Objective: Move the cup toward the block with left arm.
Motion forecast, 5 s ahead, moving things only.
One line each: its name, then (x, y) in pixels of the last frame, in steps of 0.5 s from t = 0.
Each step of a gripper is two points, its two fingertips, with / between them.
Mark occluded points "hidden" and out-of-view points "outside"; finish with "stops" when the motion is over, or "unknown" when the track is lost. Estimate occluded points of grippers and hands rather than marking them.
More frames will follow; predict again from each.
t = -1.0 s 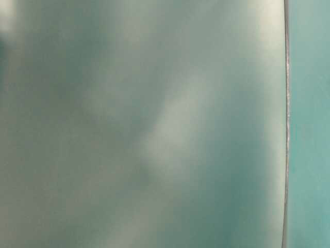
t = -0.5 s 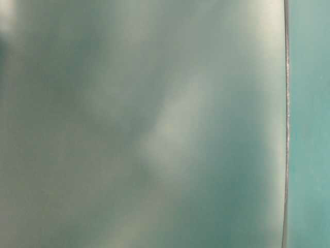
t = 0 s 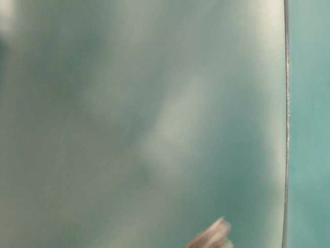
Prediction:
orange cup: hidden hidden hidden hidden hidden hidden hidden hidden (303, 19) (300, 14) (300, 13)
black robot gripper: (222, 218)/(229, 225) (295, 156)/(319, 166) outside outside outside outside outside outside (307, 1)/(314, 2) (303, 0)/(310, 0) (302, 0)/(309, 0)

